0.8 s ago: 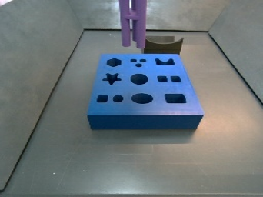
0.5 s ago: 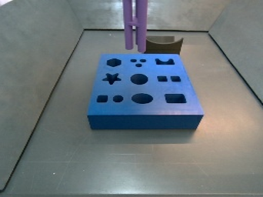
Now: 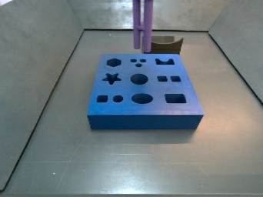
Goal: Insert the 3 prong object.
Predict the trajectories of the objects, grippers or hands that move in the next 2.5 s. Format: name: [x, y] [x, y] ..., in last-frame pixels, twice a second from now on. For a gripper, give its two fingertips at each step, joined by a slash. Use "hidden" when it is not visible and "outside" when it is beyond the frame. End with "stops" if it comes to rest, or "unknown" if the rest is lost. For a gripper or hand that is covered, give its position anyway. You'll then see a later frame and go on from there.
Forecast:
purple three-prong peg: [143, 19] [143, 27] [143, 29] [139, 31] [137, 34] [140, 38]
robot gripper: outside [130, 5]/[155, 12] [130, 7]/[153, 15] [126, 11]/[147, 19] [125, 16]/[145, 24] [129, 22]/[149, 31]

